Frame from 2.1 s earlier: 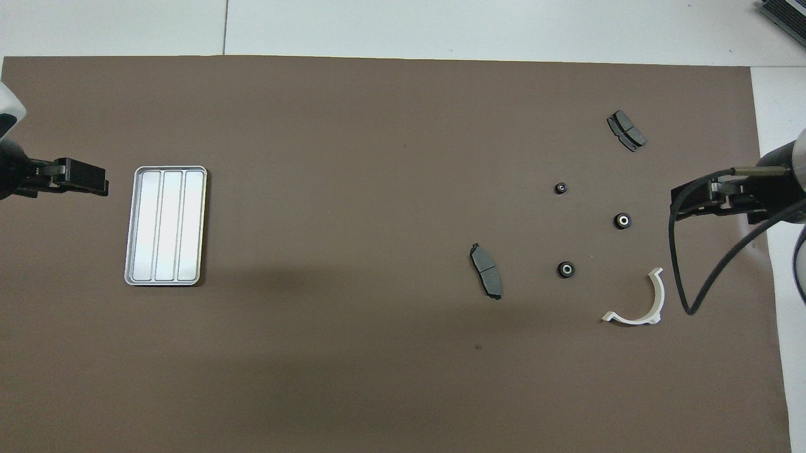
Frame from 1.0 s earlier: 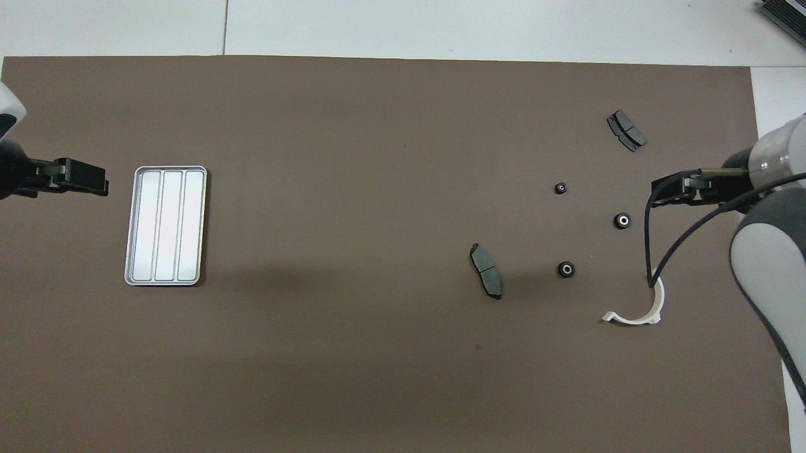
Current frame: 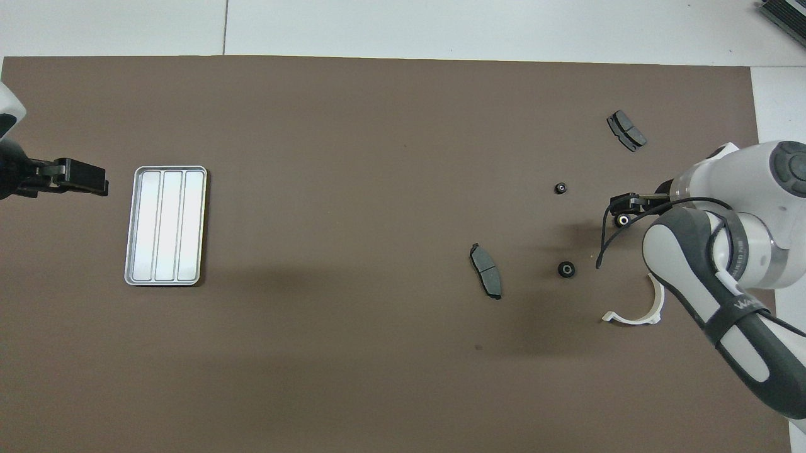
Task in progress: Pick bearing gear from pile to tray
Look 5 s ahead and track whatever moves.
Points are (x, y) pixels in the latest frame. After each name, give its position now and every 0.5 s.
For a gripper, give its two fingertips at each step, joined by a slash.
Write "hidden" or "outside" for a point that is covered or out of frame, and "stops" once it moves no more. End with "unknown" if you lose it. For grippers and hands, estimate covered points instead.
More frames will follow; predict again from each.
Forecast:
black bearing gear with silver hub: (622, 220) (622, 220) (622, 220) (622, 220) hidden hidden hidden hidden hidden hidden (364, 239)
robot's left gripper: (99, 186)/(31, 188) (99, 186)/(31, 188) (99, 186)/(31, 188) (99, 186)/(31, 188) (99, 186)/(31, 188) (99, 186)/(31, 188) (99, 186)/(31, 188) (99, 186)/(31, 188) (100, 186)/(31, 187) (157, 180)/(93, 184) (288, 179)/(235, 183)
robot's right gripper: (660, 212)/(615, 209) (643, 214)/(601, 211) (635, 220)/(604, 218) (627, 219)/(611, 218) (588, 210)/(572, 209) (506, 213)/(489, 209) (426, 210)/(410, 205) (378, 228)/(362, 223) (375, 240)/(354, 235) (415, 219)/(372, 207) (512, 214)/(466, 205)

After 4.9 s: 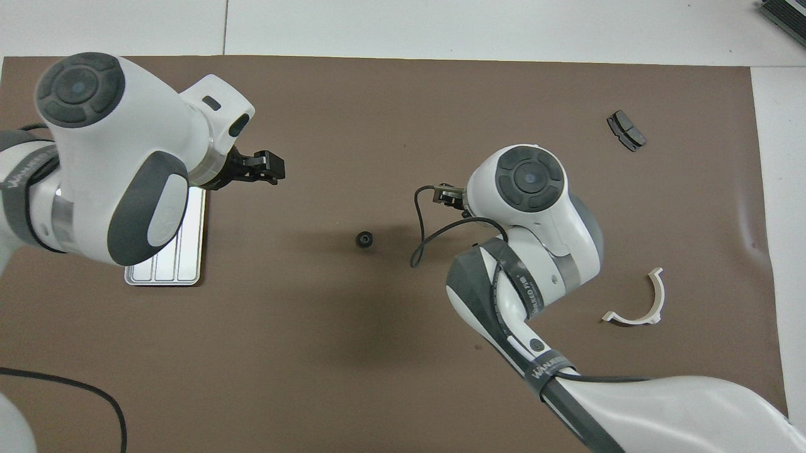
black bearing gear with silver hub: (364, 239) (364, 239) hidden hidden hidden hidden hidden hidden hidden hidden (240, 198)
black bearing gear: hidden hidden (565, 269) (565, 269) (565, 269) (565, 269) (565, 269) (565, 269) (564, 268) (547, 246) (491, 225)
robot's left gripper: (269, 175)/(214, 181) (374, 207)/(327, 209) (386, 230)/(341, 231) (382, 237)/(338, 237) (381, 235)/(337, 234) (384, 239)/(341, 236) (384, 243)/(348, 240) (376, 241)/(356, 239) (376, 240)/(359, 239) (343, 213)/(326, 214) (230, 192)/(212, 190)
robot's right gripper: (494, 212)/(448, 201) (571, 234)/(524, 230) (596, 256)/(551, 256) (591, 265)/(549, 265) (585, 266)/(550, 266) (579, 265)/(553, 265) (577, 262)/(552, 262) (573, 262)/(556, 262) (571, 260)/(555, 261) (556, 239)/(540, 237) (490, 218)/(474, 213)

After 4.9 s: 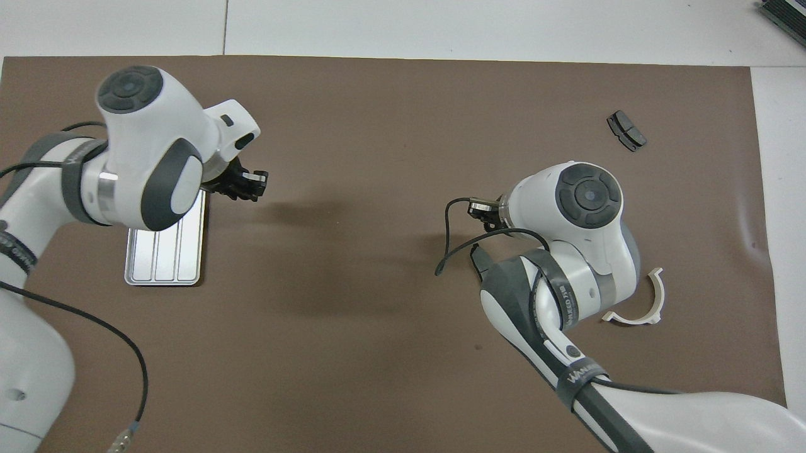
black bearing gear with silver hub: (252, 196) (194, 202) (170, 202) (170, 200) hidden hidden (170, 196) stops
black bearing gear: (491, 225) hidden hidden hidden hidden (365, 240) (365, 240) (365, 240) hidden hidden hidden
robot's left gripper: (260, 195)/(243, 194) (171, 199)/(155, 196) (170, 213)/(152, 209) (179, 211)/(140, 200) (240, 202)/(200, 197) (309, 196)/(271, 199) (363, 204)/(328, 209) (385, 230)/(352, 234) (381, 235)/(352, 239) (375, 236)/(357, 239) (373, 237)/(357, 238)
robot's right gripper: (506, 222)/(489, 218) (424, 215)/(408, 209) (381, 221)/(366, 215) (375, 236)/(359, 231) (398, 227)/(364, 216) (474, 181)/(431, 171) (535, 179)/(493, 174) (575, 185)/(534, 186) (573, 186)/(542, 186) (562, 186)/(551, 186) (555, 182)/(544, 181)

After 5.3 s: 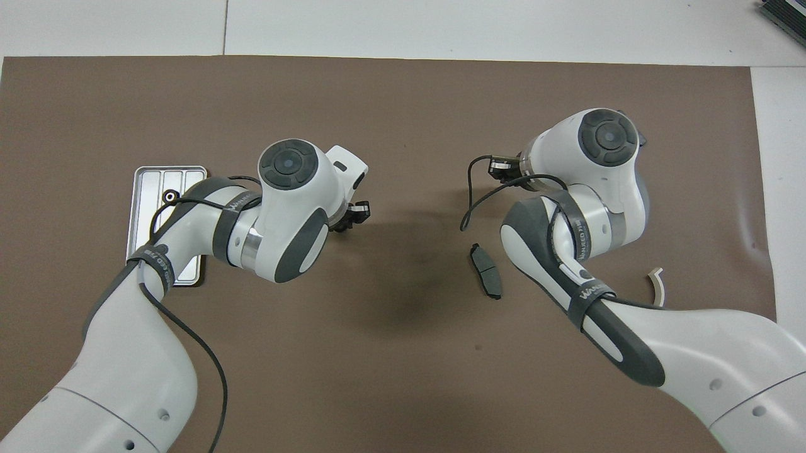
black bearing gear: hidden (257, 216) (185, 227) (158, 233) (156, 234) (156, 234) hidden (156, 234) stops
robot's left gripper: (346, 220)/(330, 223) (260, 211)/(244, 211) (188, 224)/(173, 220) (158, 233)/(139, 226) (174, 229)/(146, 219) (262, 226)/(229, 222) (354, 221)/(324, 222) (379, 233)/(351, 234) (386, 245)/(360, 244) (383, 243)/(359, 243) (377, 240)/(356, 240)
robot's right gripper: (513, 181)/(502, 178) (422, 207)/(411, 203) (377, 232)/(367, 228) (393, 237)/(357, 223) (468, 184)/(424, 167) (572, 175)/(521, 158) (674, 174)/(613, 163) (740, 171)/(672, 165) (767, 186)/(697, 182) (766, 194)/(694, 191) (763, 201)/(691, 199)

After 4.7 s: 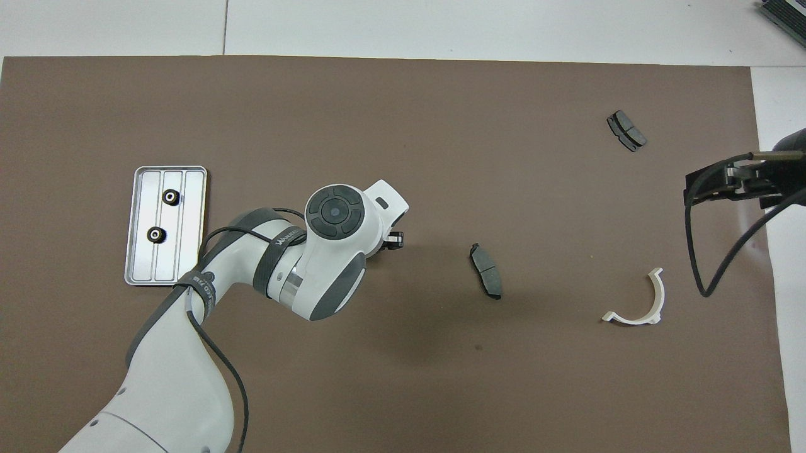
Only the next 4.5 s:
small black bearing gear: hidden hidden hidden hidden hidden hidden (184, 216) (175, 255) (164, 262) (164, 262)
robot's left gripper: (381, 242)/(359, 242) (373, 238)/(352, 238) (371, 237)/(353, 238) (368, 237)/(354, 237) (364, 237)/(352, 237) (299, 200)/(287, 201) (185, 213)/(172, 212) (176, 232)/(162, 230) (171, 218)/(126, 213) (114, 172)/(57, 165)

